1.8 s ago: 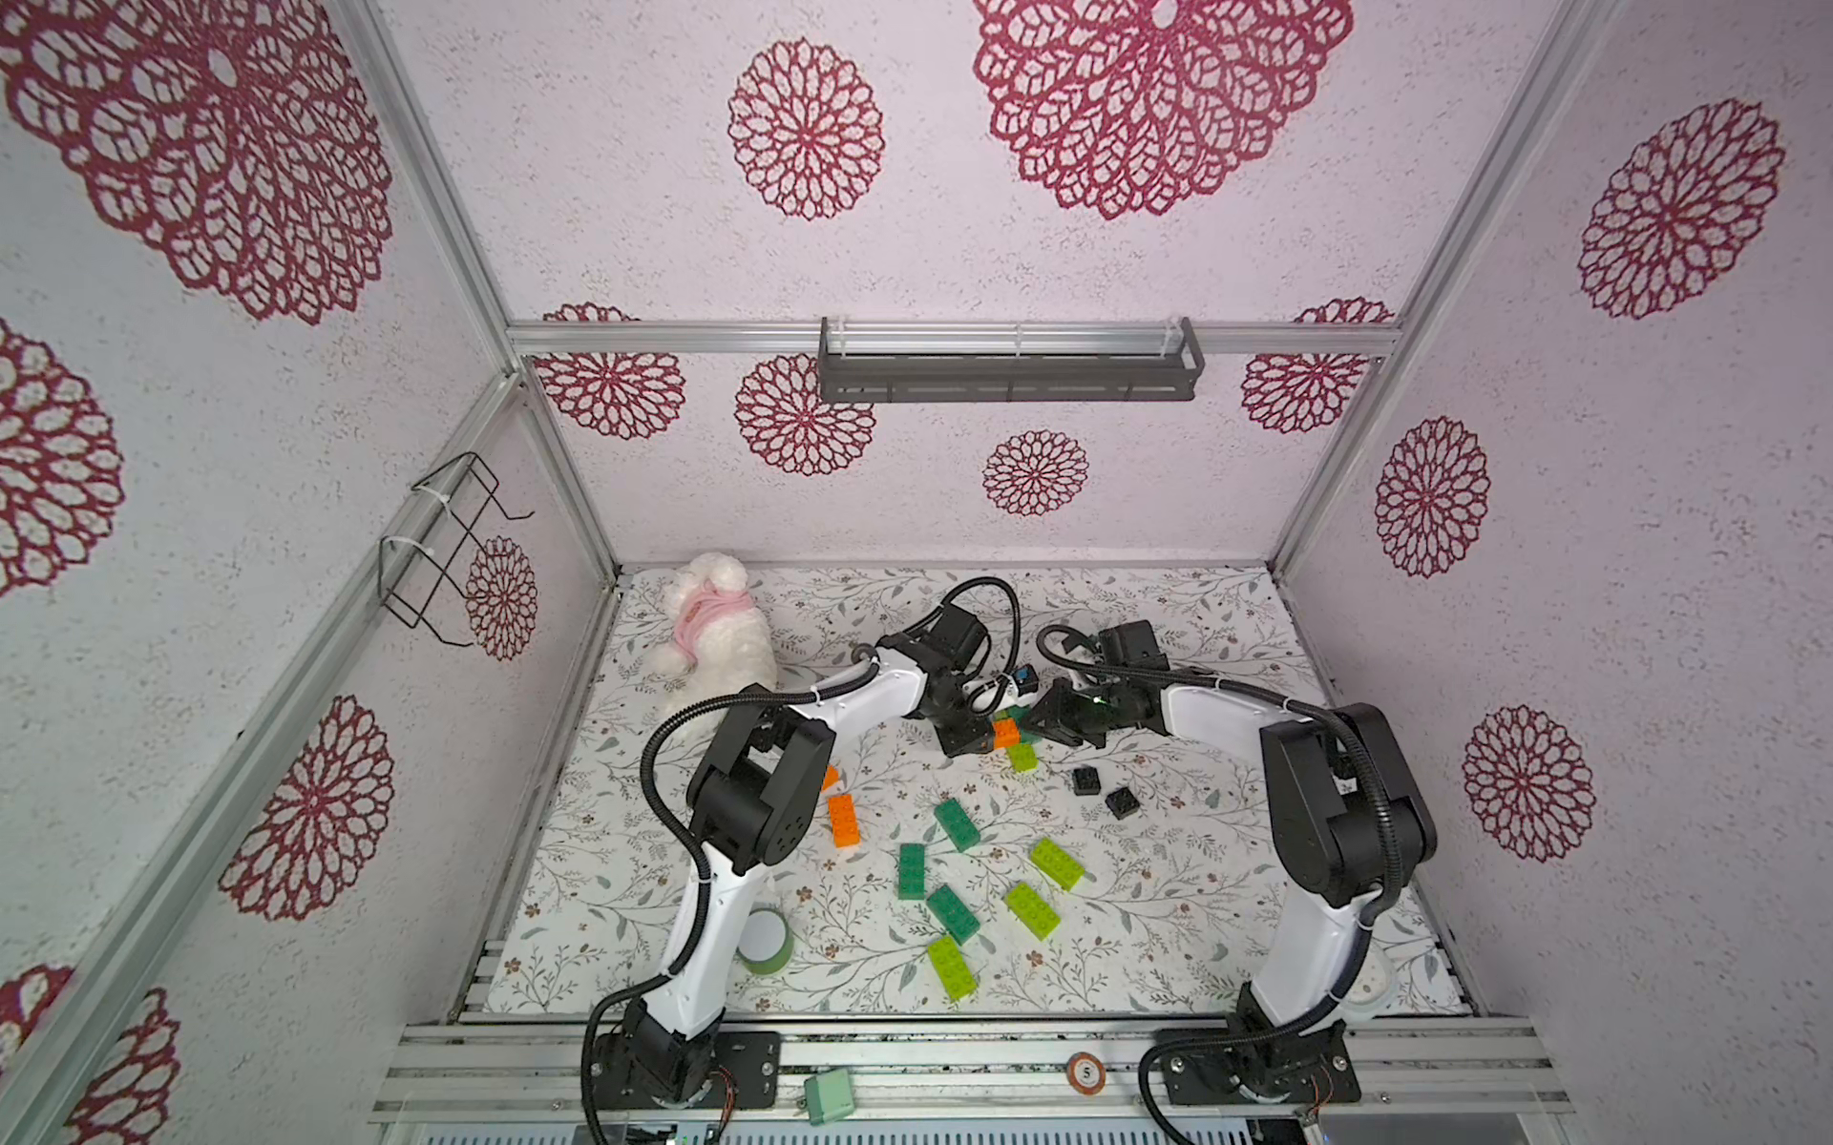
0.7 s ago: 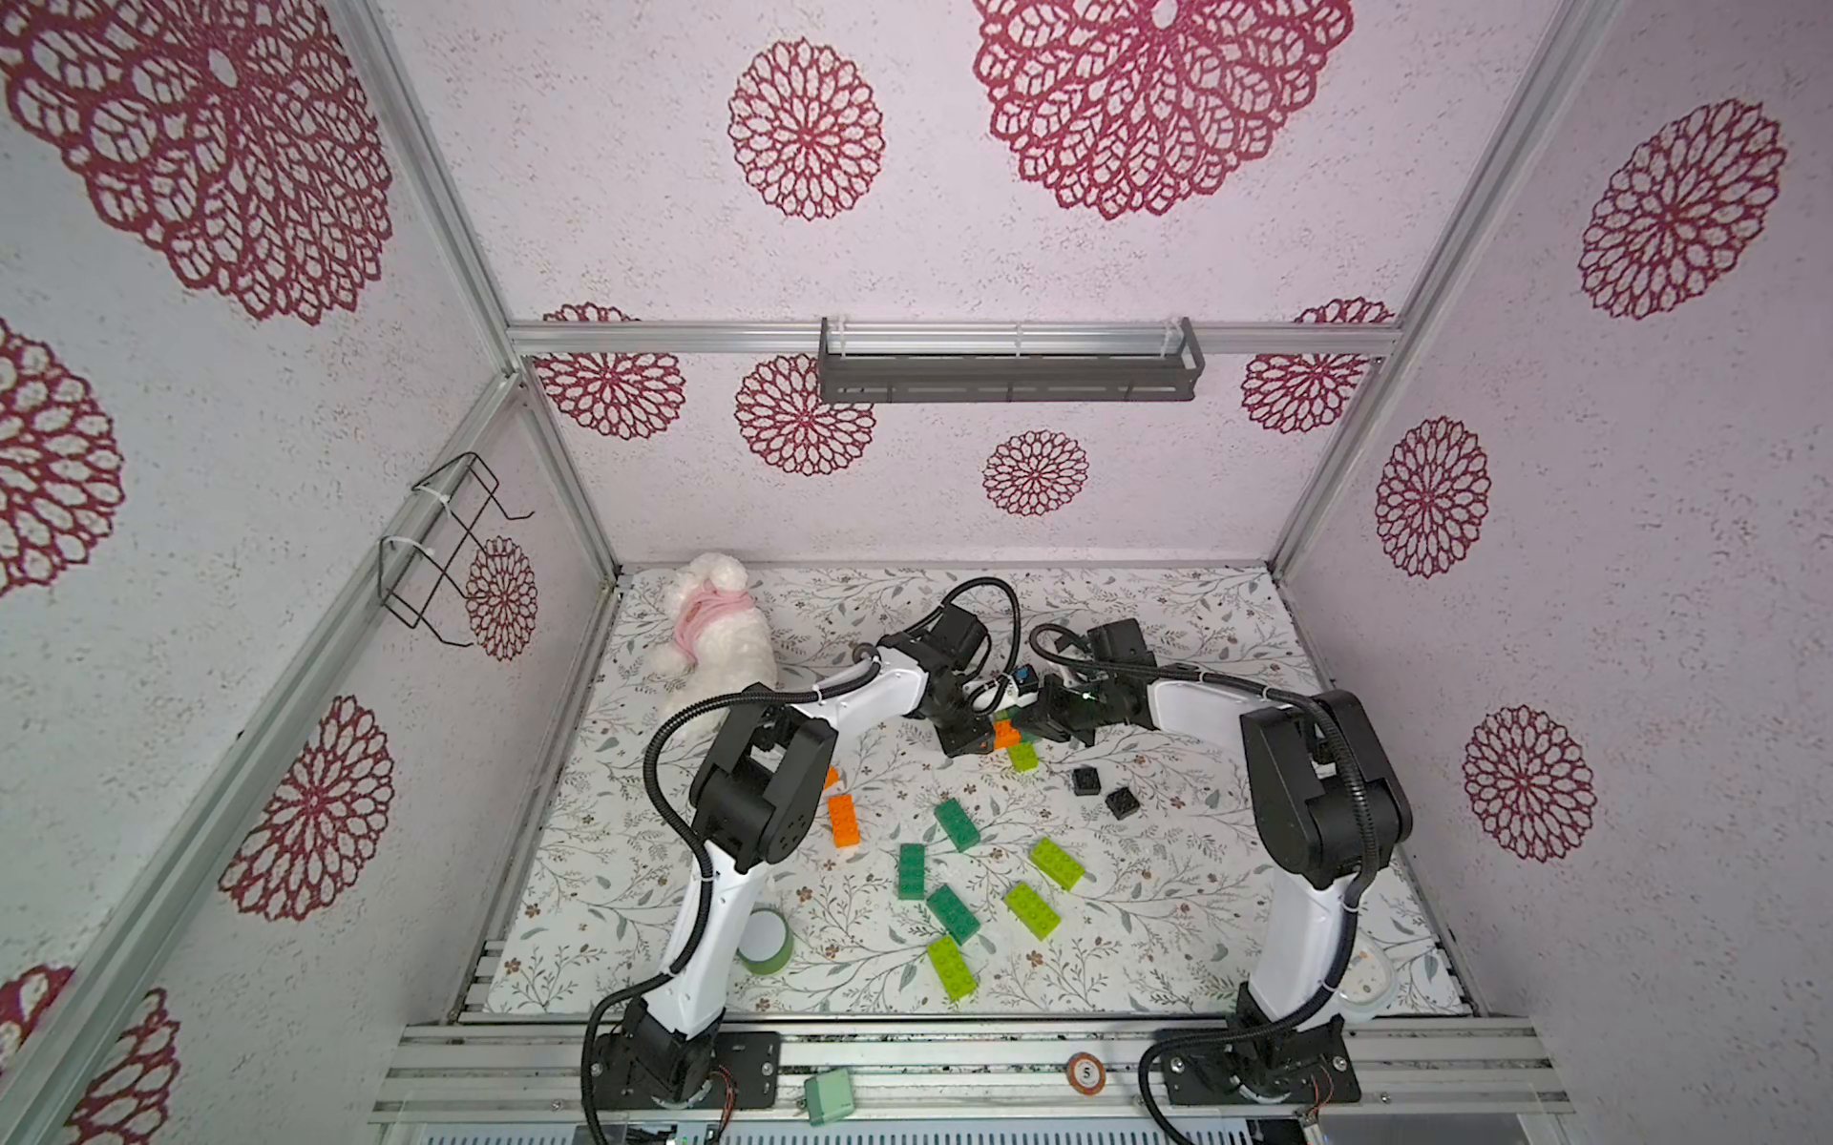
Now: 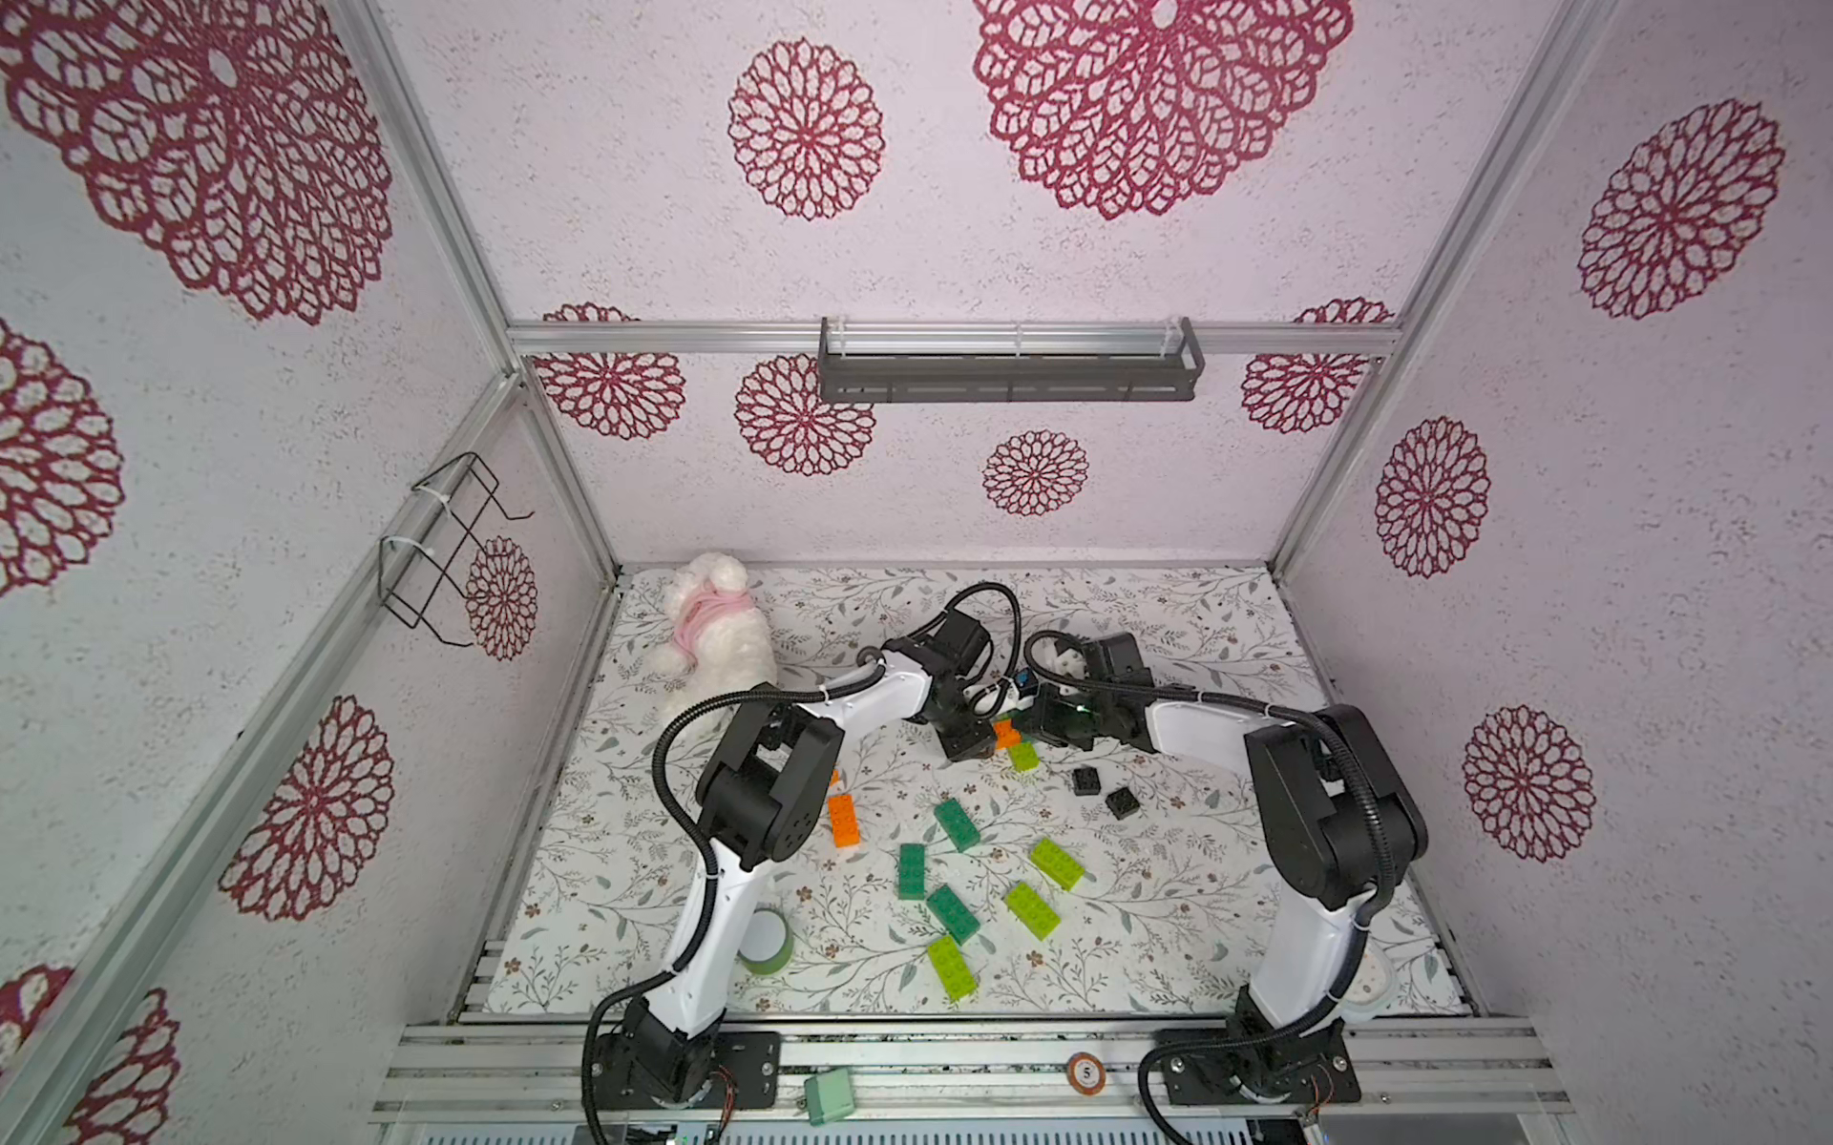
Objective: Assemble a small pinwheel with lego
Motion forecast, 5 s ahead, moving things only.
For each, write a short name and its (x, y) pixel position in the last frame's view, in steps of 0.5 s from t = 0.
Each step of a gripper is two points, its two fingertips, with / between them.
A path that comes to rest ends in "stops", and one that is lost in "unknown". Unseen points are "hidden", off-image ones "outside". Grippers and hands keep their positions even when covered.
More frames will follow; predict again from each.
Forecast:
robot's left gripper: (982, 735)/(991, 756) (980, 732)/(992, 757) (977, 729)/(988, 751) (981, 733)/(989, 751) (982, 734)/(991, 753) (982, 733)/(990, 752) (982, 732)/(990, 751) (982, 731)/(992, 752) (981, 726)/(993, 749) (976, 702)/(992, 728) (947, 664)/(976, 687)
robot's right gripper: (1012, 725)/(1014, 726) (1012, 727)/(1014, 727) (1015, 726)/(1017, 726) (1019, 725)/(1021, 726) (1020, 725)/(1022, 726) (1015, 723)/(1018, 724) (1019, 727)/(1021, 728) (1021, 731)/(1023, 731) (1024, 730)/(1026, 731) (1020, 721)/(1028, 725) (1041, 734)/(1065, 743)

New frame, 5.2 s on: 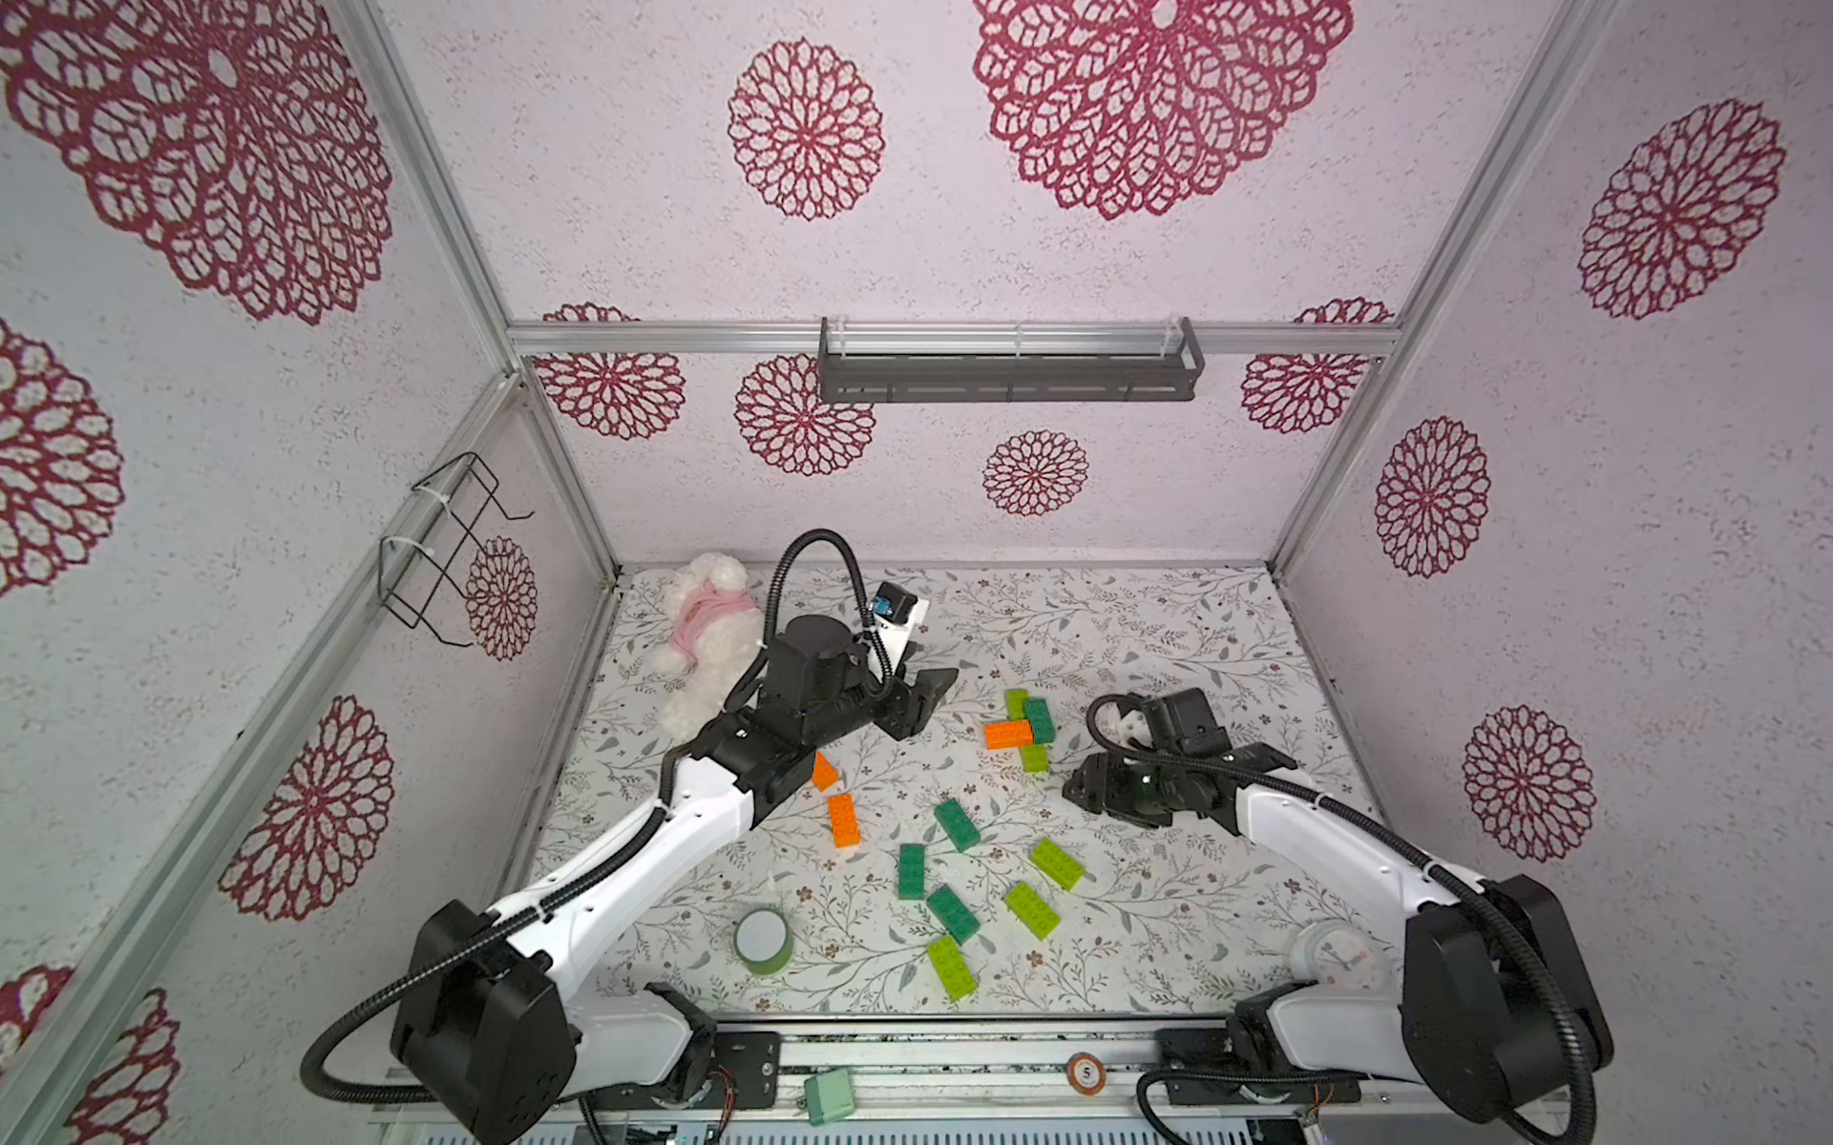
lime lego brick: (1057, 862) (1057, 862) (1053, 858) (1051, 856) hidden (1035, 826) (1037, 824) hidden hidden hidden hidden
robot's left gripper: (914, 647)/(954, 672) (837, 659)/(895, 662) (786, 653)/(841, 635) (781, 669)/(834, 644) (837, 700)/(907, 702) (880, 749)/(953, 770) (992, 806)/(1054, 839) (1006, 820)/(1058, 844) (1010, 839)/(1053, 858) (1015, 839)/(1048, 853) (1017, 841)/(1035, 847)
robot's right gripper: (1062, 793)/(1096, 803) (1056, 866)/(1098, 868) (1041, 870)/(1082, 866) (1045, 858)/(1068, 856) (1026, 822)/(1048, 826) (1006, 796)/(1058, 810) (1096, 710)/(1158, 735) (1092, 738)/(1152, 762) stops

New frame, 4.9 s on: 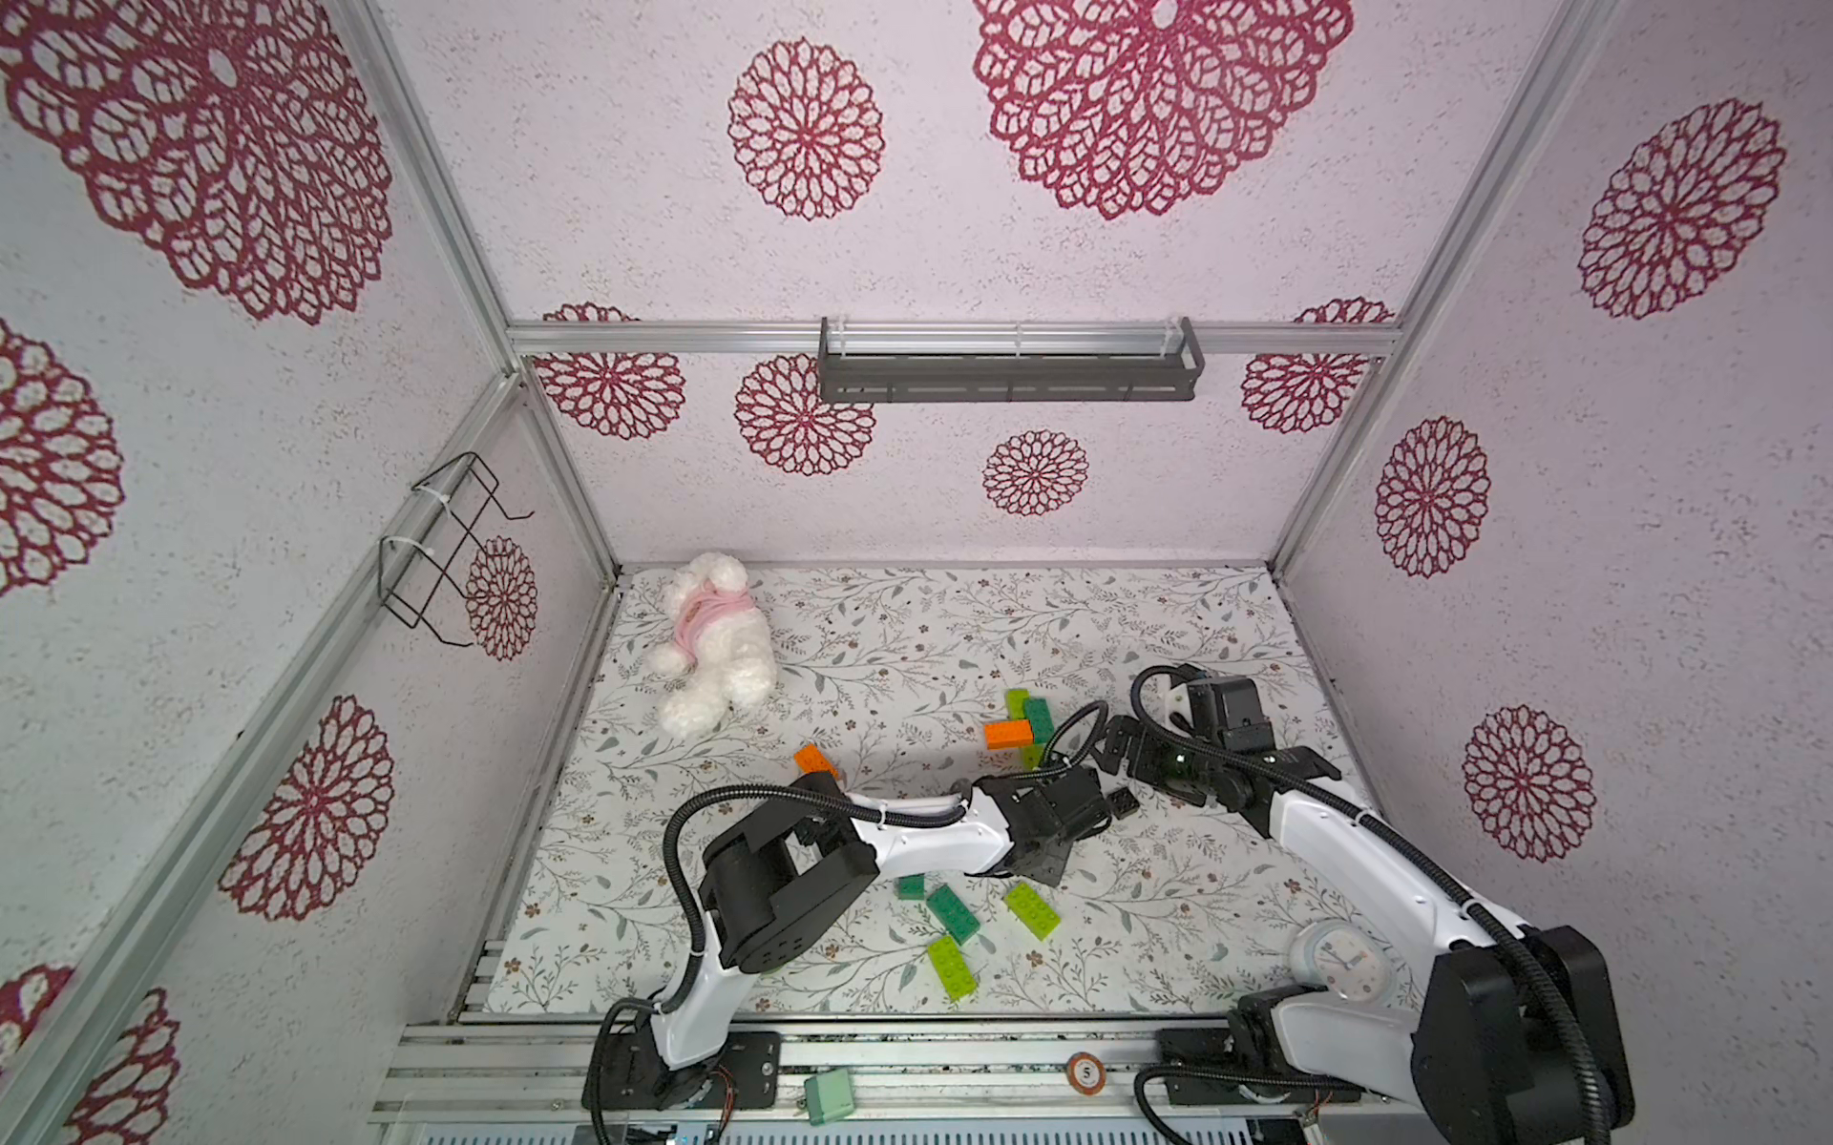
robot's left gripper: (1018, 841)/(1040, 850) (988, 819)/(1019, 828) (931, 801)/(997, 813) (925, 786)/(995, 795) (965, 802)/(1028, 824) (984, 806)/(1036, 824) (984, 822)/(1023, 835) (991, 819)/(1024, 829) (992, 823)/(1019, 831) (975, 824)/(1000, 829) (927, 807)/(953, 807)
robot's right gripper: (1089, 744)/(1148, 768) (1073, 754)/(1129, 777) (1052, 785)/(1057, 786) (1052, 788)/(1054, 789) (1026, 813)/(1028, 814) (1069, 775)/(1086, 783) (1062, 778)/(1094, 791) (1061, 778)/(1094, 791) (1054, 766)/(1092, 780) (1039, 757)/(1082, 771) (1014, 743)/(1053, 756)

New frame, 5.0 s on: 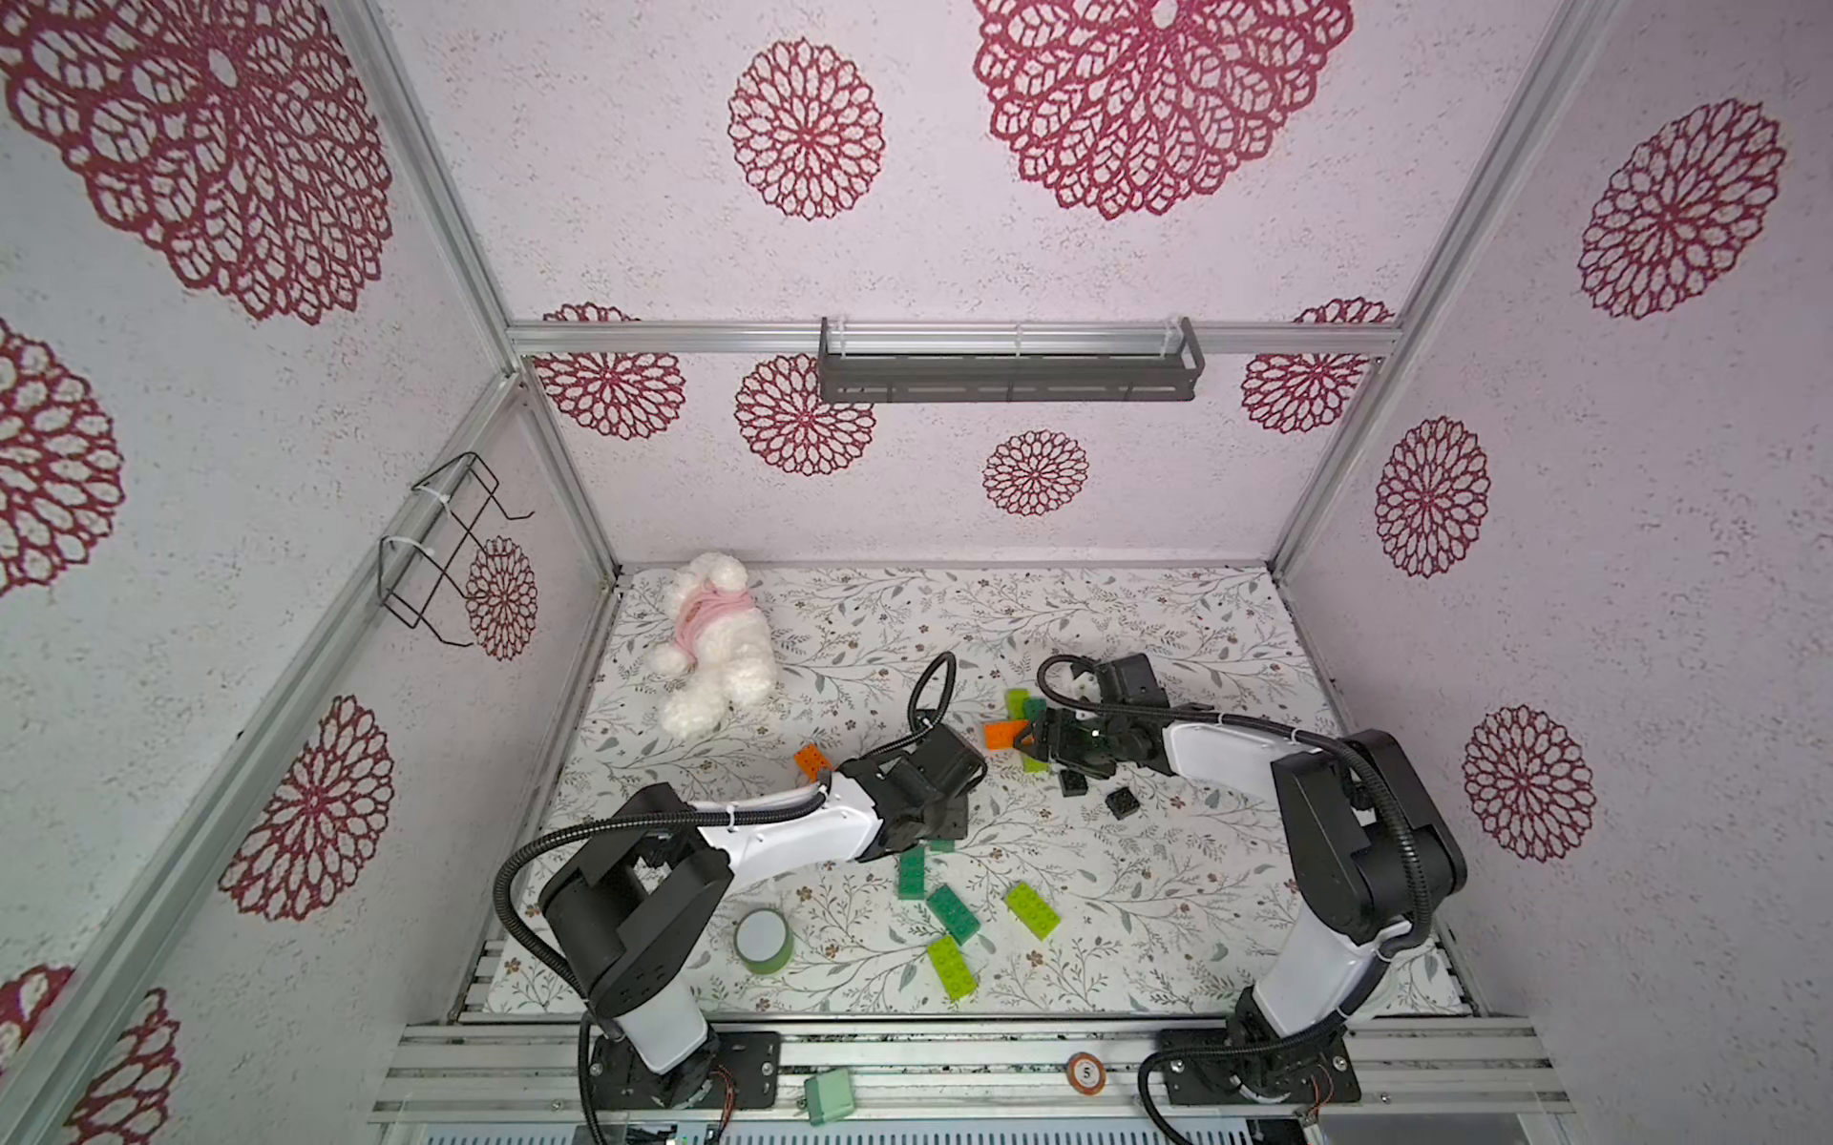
robot's left gripper: (927, 807)/(953, 807) (912, 798)/(937, 797) (906, 786)/(931, 786) (915, 776)/(940, 782) (947, 756)/(968, 768) (958, 752)/(976, 765) stops
robot's right gripper: (1014, 743)/(1053, 756) (1019, 751)/(1062, 763) (995, 745)/(1037, 756) (980, 763)/(1022, 774) (1031, 740)/(1055, 750) (1029, 727)/(1034, 729) (1022, 724)/(1026, 726) (1018, 724)/(1022, 727) (1012, 721)/(1016, 723) stops

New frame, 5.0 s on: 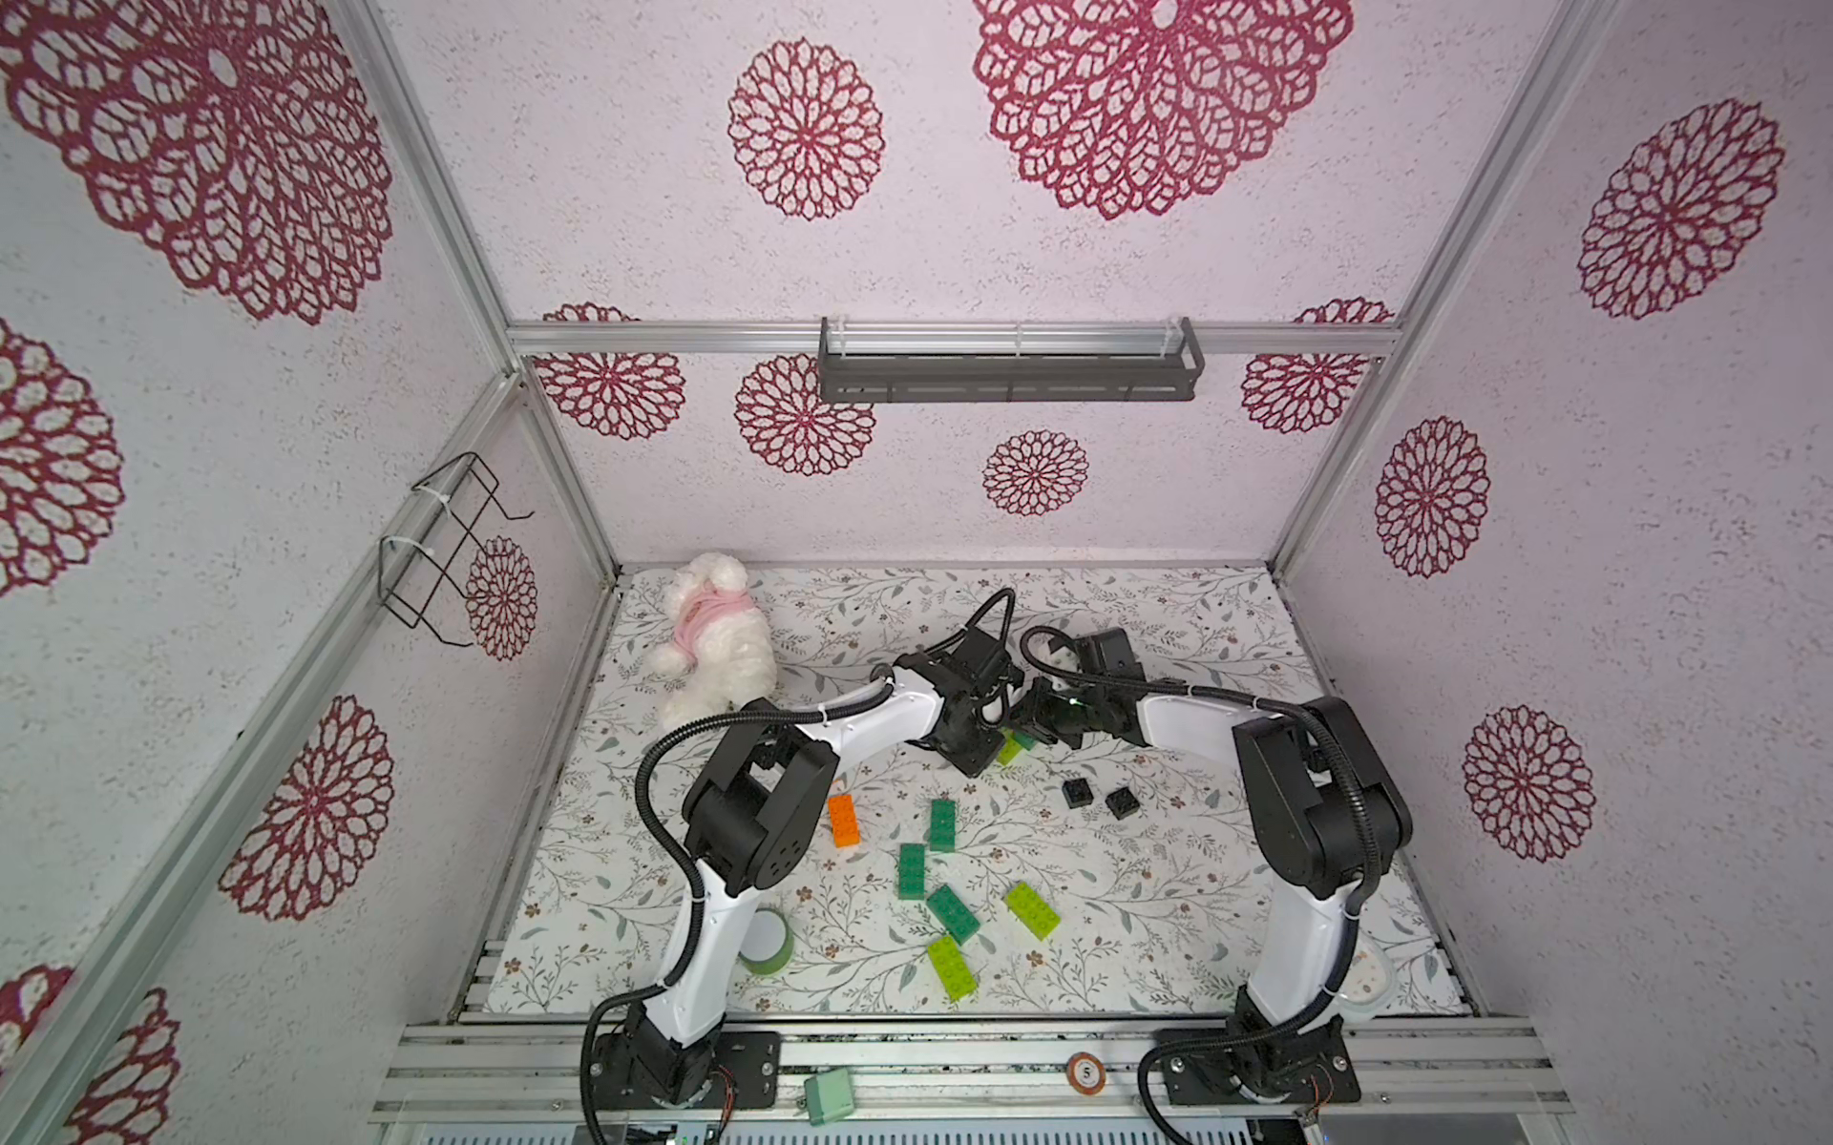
robot's left gripper: (969, 751)/(987, 765) (970, 752)/(988, 766) (971, 753)/(989, 767) (971, 751)/(989, 766) (972, 751)/(990, 765) (972, 747)/(991, 762) (967, 747)/(989, 766) (952, 749)/(986, 775) (900, 721)/(958, 745) (803, 754)/(873, 749) (803, 757)/(871, 747)
robot's right gripper: (1000, 719)/(1003, 721) (1004, 723)/(1007, 724) (1008, 722)/(1011, 723) (1002, 717)/(1005, 718) (1005, 729)/(1008, 730) (1010, 729)/(1012, 730) (1019, 765)/(1021, 766) (1017, 746)/(1031, 752) (1018, 747)/(1050, 757) (941, 824)/(982, 818) (936, 841)/(972, 834)

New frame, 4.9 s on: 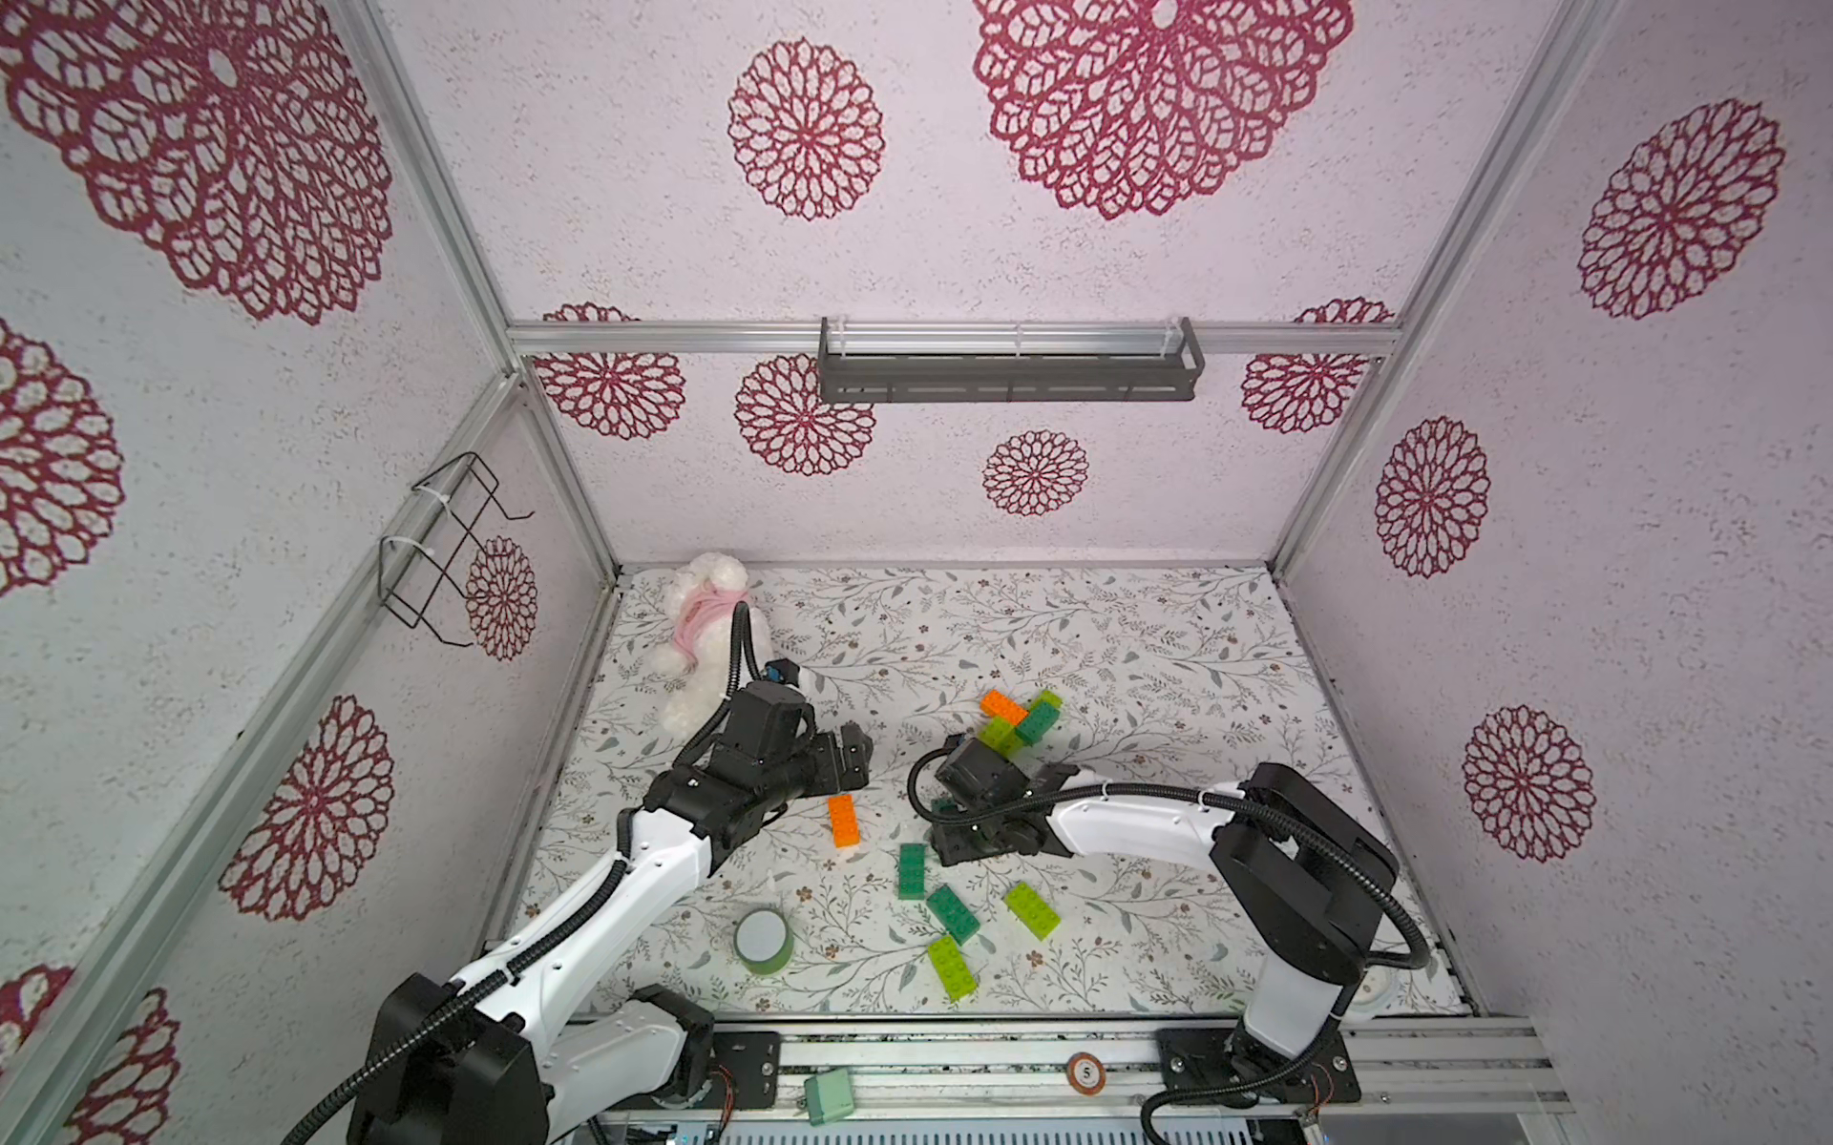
dark green lego brick: (942, 824) (942, 824) (942, 817) (966, 790) (1020, 745) (1040, 745) (1022, 738) stops
robot's left gripper: (802, 755)/(870, 745) (804, 756)/(872, 746) (797, 746)/(861, 729) (798, 739)/(862, 720) (815, 704)/(878, 689) (873, 694)/(933, 686) (906, 701)/(960, 697) (920, 696)/(969, 691) (955, 704)/(976, 701) (982, 714)/(990, 713) (995, 718)/(1000, 717)
robot's right gripper: (933, 841)/(969, 834) (941, 839)/(970, 831) (939, 834)/(959, 826) (959, 811)/(979, 802) (1007, 759)/(1027, 752) (1043, 769)/(1061, 758) (1021, 763)/(1037, 752) stops

